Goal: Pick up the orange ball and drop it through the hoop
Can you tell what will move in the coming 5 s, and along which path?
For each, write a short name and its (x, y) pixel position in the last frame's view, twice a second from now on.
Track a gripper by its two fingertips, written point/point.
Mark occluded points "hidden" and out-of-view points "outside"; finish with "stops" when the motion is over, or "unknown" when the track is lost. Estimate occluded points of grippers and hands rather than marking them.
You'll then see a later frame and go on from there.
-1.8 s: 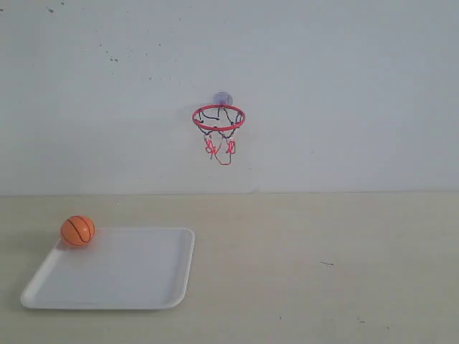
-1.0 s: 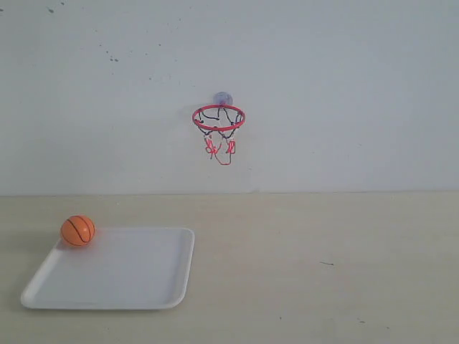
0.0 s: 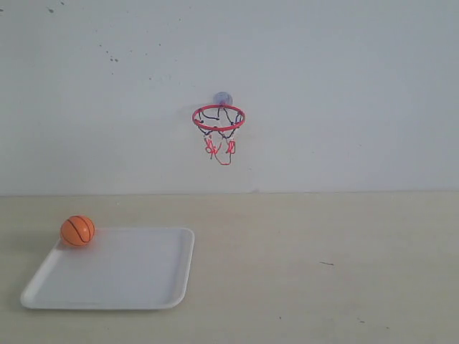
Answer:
small orange basketball: (77, 231) (77, 231) (77, 231) (77, 231) (83, 230) (94, 193) (122, 124) (163, 71) (185, 62) (201, 67) (217, 109)
robot's left gripper: outside outside (14, 149)/(23, 148) (21, 180)/(61, 179) (46, 209)/(83, 209) (51, 202)/(81, 204) (85, 73)/(114, 72) (132, 38)/(157, 33) (158, 23)/(182, 20) (165, 17)/(190, 15) (164, 17)/(192, 16)

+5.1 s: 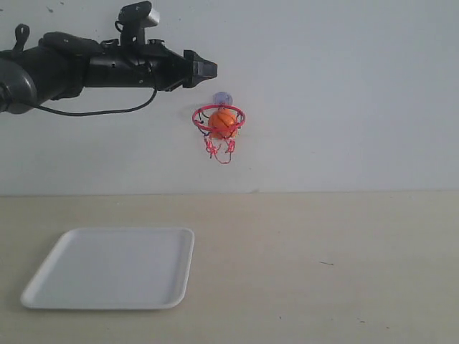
small orange basketball: (223, 124) (210, 170) (185, 198) (173, 208) (184, 209) (196, 210) (197, 213) (194, 214) stops
robot's left gripper: (165, 21)/(193, 19) (158, 51)/(181, 53) (108, 114)/(109, 114) (54, 204)/(55, 202) (0, 306)/(0, 307) outside outside outside outside outside outside

